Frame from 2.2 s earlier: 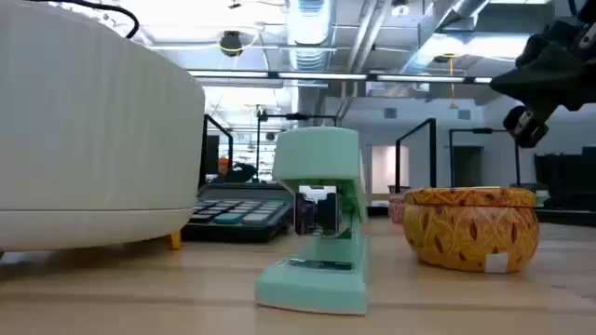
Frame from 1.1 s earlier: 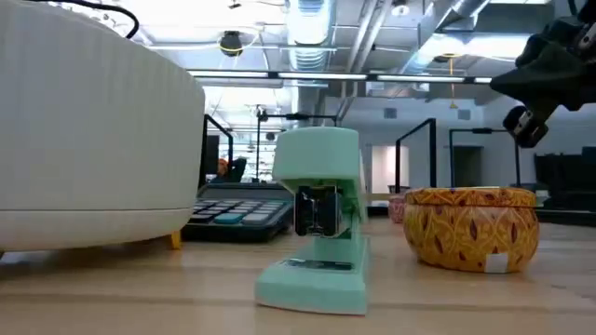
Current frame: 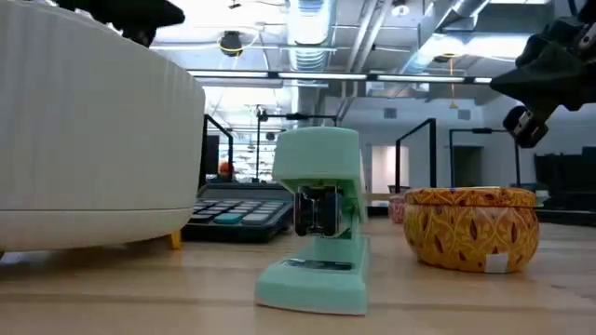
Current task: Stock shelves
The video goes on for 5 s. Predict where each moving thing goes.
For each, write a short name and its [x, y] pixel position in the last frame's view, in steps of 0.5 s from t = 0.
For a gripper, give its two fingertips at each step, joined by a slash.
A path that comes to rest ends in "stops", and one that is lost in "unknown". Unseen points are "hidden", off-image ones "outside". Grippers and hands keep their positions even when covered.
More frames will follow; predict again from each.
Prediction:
white ribbed pot with yellow feet: [70, 126] [70, 126] [70, 126] [103, 93] [217, 35] [302, 50] [282, 104] [272, 132] [262, 155] [252, 157] [252, 157]
wooden shelf with black frame: [318, 181] [318, 181] [318, 181] [318, 181] [318, 181] [318, 181] [317, 180] [315, 180] [311, 179] [305, 179] [305, 179]
left gripper: [181, 18]/[185, 16] [107, 61]/[160, 70] [107, 75]/[156, 84] [120, 56]/[167, 65] [193, 18]/[229, 27] [266, 54]/[285, 58] [253, 109]/[267, 106] [242, 131]/[256, 128] [234, 147]/[248, 144] [241, 137]/[252, 133] [271, 109]/[278, 104]

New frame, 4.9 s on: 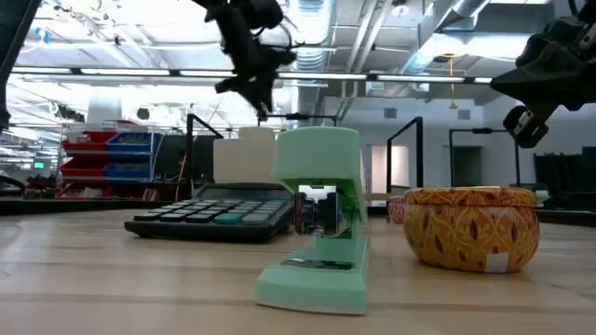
white ribbed pot with yellow feet: [252, 157] [252, 157] [252, 157] [251, 157] [242, 157] [236, 157] stops
left gripper: [263, 119]/[271, 114] [260, 110]/[265, 107] [250, 120]/[255, 118] [250, 130]/[255, 128] [237, 136]/[244, 134] [241, 123]/[247, 121] [267, 78]/[272, 76] [290, 29]/[293, 26] outside outside outside
right gripper: [490, 86]/[493, 80] [490, 86]/[493, 80] [490, 86]/[493, 80] [490, 86]/[493, 80] [490, 86]/[493, 80] [490, 86]/[493, 80] [488, 86]/[490, 81] [484, 79]/[487, 75] [479, 66]/[482, 61] [472, 61]/[475, 57] outside

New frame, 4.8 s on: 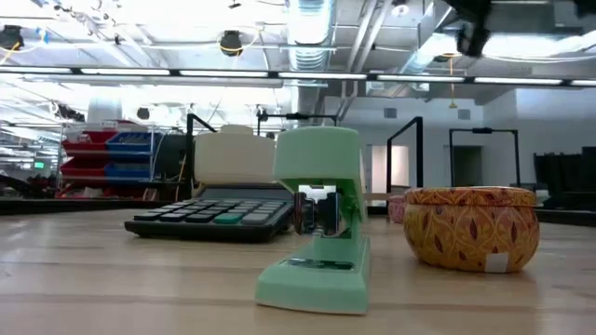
black calculator: [220, 213] [220, 213] [220, 213] [220, 213] [208, 201] [276, 139] [325, 115] [337, 154] [342, 167] [348, 173] [349, 179]
right gripper: outside [326, 26]/[330, 21] [304, 106]/[316, 103] [282, 187]/[303, 185] [270, 188]/[286, 185] [317, 125]/[329, 122] [352, 108]/[359, 105] [357, 145]/[363, 141] [361, 154]/[367, 152] [364, 161]/[371, 159] [367, 163]/[372, 162]

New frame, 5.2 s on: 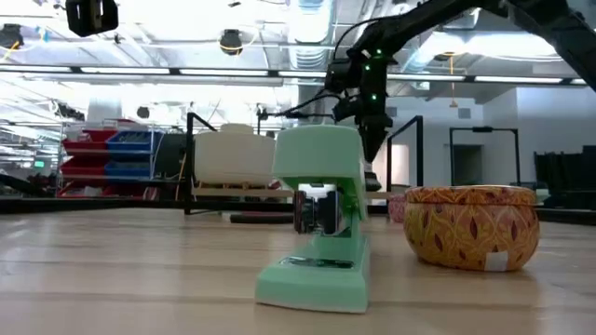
white ribbed pot with yellow feet: [236, 157] [236, 157] [236, 157] [236, 157] [236, 157] [236, 157] [228, 158] [223, 159] stops
wooden shelf with black frame: [305, 179] [305, 179] [305, 179] [305, 179] [305, 179] [305, 179] [297, 178] [292, 178] stops
right gripper: [367, 163]/[372, 162] [354, 170]/[363, 167] [343, 172]/[353, 170] [319, 164]/[329, 162] [330, 160]/[340, 158] [350, 175]/[358, 173] [350, 181]/[359, 178] [332, 157]/[340, 153] [292, 128]/[298, 125] [204, 144]/[210, 143] [216, 153]/[221, 152]

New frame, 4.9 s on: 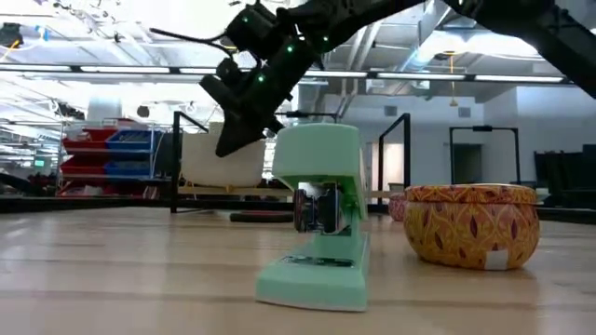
small pale patterned container: hidden hidden hidden hidden hidden hidden hidden hidden [346, 137] [350, 146] [356, 162]
right gripper: [217, 156]/[223, 155] [218, 140]/[224, 140] [231, 126]/[237, 126] outside outside [307, 154]/[343, 154] [311, 170]/[345, 169] [317, 197]/[350, 195] [328, 149]/[353, 146] [338, 139]/[358, 135] [347, 153]/[364, 149]

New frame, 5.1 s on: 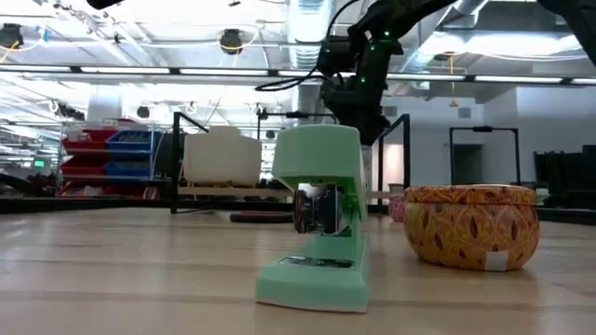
orange patterned tin: [471, 229] [471, 229] [471, 229] [471, 229] [471, 229] [471, 229] [472, 228] [474, 228] [422, 169] [357, 95] [321, 57]
right gripper: [348, 156]/[365, 152] [341, 162]/[359, 158] [336, 166]/[356, 162] [333, 166]/[358, 162] [335, 158]/[359, 154] [347, 103]/[353, 97] [433, 159]/[400, 148] [518, 215]/[447, 200] [458, 168]/[416, 156] [360, 96]/[366, 88] [312, 59]/[333, 58]

